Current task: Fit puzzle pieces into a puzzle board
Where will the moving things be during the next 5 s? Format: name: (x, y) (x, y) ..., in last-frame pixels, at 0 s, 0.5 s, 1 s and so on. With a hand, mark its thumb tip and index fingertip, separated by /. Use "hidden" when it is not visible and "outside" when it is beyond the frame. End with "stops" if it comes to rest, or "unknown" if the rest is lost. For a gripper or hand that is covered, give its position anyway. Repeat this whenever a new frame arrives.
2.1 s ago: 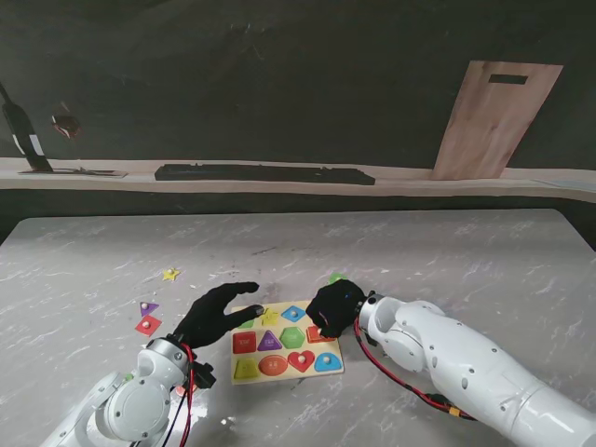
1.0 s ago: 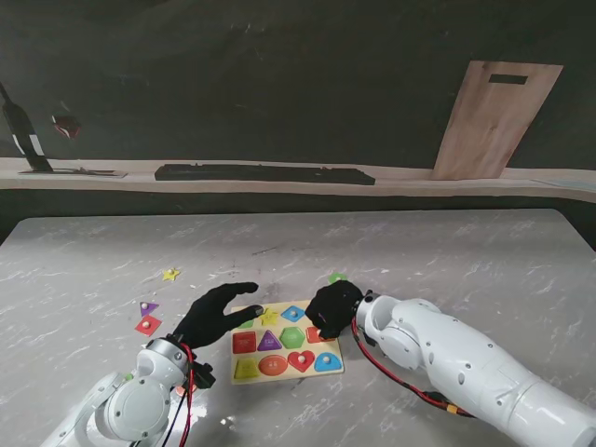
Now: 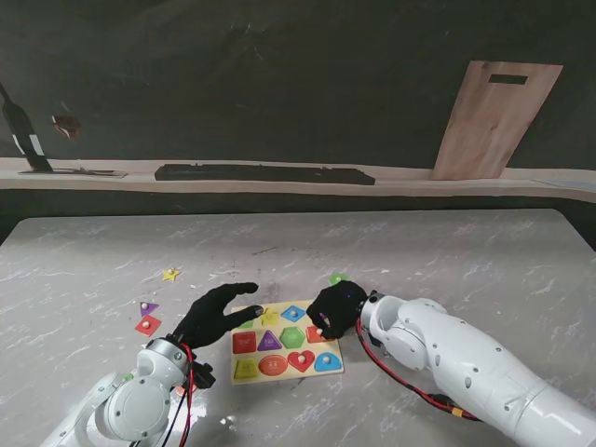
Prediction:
right hand: (322, 334)/(318, 326) (318, 333)/(319, 325) (319, 334)/(317, 326) (317, 336)/(316, 324) (313, 338)/(315, 322) (316, 332)/(319, 315) (330, 313)/(332, 298) (345, 302)/(343, 289) (364, 303)/(354, 290) (364, 304)/(355, 293) (363, 305)/(356, 299)

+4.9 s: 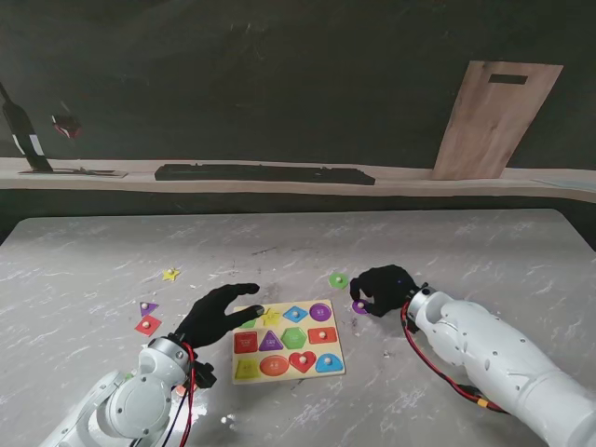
purple circle piece: (361, 306) (360, 305) (347, 306) (331, 310) (319, 312) stops
right hand: (363, 305)/(356, 299) (361, 305)/(356, 300) (348, 305)/(343, 300) (333, 309)/(328, 303) (322, 311)/(316, 305) (322, 313)/(314, 305) (326, 312)/(319, 296) (331, 294)/(328, 275) (333, 283)/(332, 270) (333, 281)/(337, 270) (337, 281)/(340, 272)

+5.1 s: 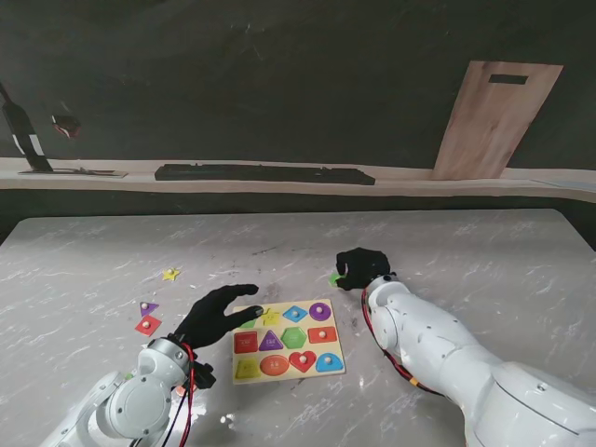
green hexagon piece: (339, 280) (337, 280) (331, 281) (320, 301) (307, 325) (297, 335) stops
right hand: (337, 281)/(341, 273) (337, 281)/(339, 273) (333, 283)/(333, 276) (323, 303)/(322, 295) (310, 325)/(307, 318) (300, 334)/(297, 326) (297, 337)/(293, 329) (298, 337)/(294, 329) (298, 337)/(296, 328) (297, 330)/(302, 317) (291, 301)/(287, 276)

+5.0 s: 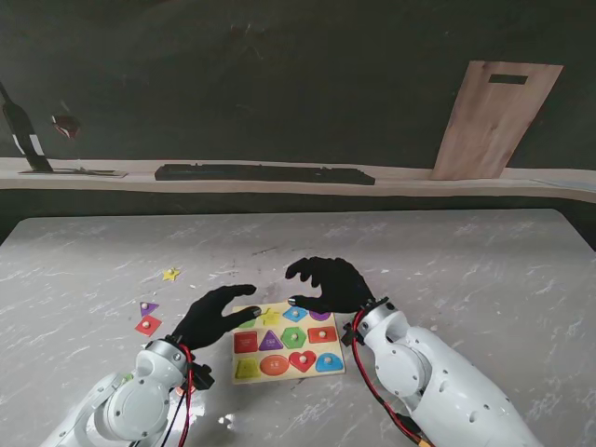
left hand: (260, 311)/(255, 289) (257, 311)/(252, 289) (253, 321)/(250, 292) (238, 344)/(238, 306) (204, 360)/(199, 330) (181, 364)/(170, 343) (172, 362)/(164, 344) (166, 360)/(163, 343) stops
right hand: (291, 301)/(287, 276) (303, 292)/(293, 261) (315, 297)/(300, 265) (313, 306)/(299, 270) (317, 304)/(305, 268) (314, 298)/(305, 267) (313, 295)/(304, 266) (312, 292)/(304, 266) (313, 291)/(305, 266) stops

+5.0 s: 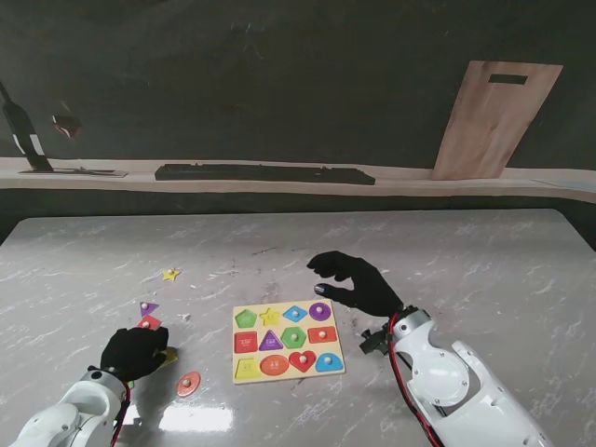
yellow trapezoid piece: (166, 358) (168, 356) (186, 351) (219, 345) (243, 358) (246, 369) stops
left hand: (166, 356)/(165, 346) (168, 355)/(168, 345) (185, 349)/(186, 340) (218, 343)/(220, 335) (241, 355)/(243, 348) (245, 364)/(248, 356) (248, 365)/(250, 357) (250, 365)/(253, 357) (250, 366)/(253, 357) (252, 369)/(253, 356) (258, 356)/(255, 341)
right hand: (316, 289)/(307, 265) (316, 288)/(308, 265) (317, 286)/(309, 265) (322, 282)/(314, 261) (328, 277)/(319, 255) stops

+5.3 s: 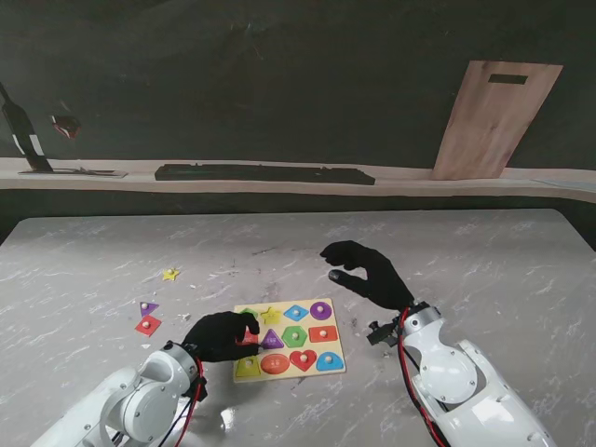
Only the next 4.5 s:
green pentagon piece: hidden hidden hidden (123, 384) (123, 384) (123, 384) (123, 384) (124, 385) (133, 377) (176, 343)
left hand: (262, 348)/(256, 332) (216, 355)/(211, 333) (172, 384)/(170, 363) (137, 394)/(137, 371) (129, 391)/(125, 370) (126, 390)/(121, 370) (125, 389)/(122, 371) (124, 387)/(123, 373) (134, 378)/(134, 365) (176, 343)/(177, 333)
right hand: (330, 275)/(320, 254) (324, 277)/(316, 257) (316, 280)/(309, 261) stops

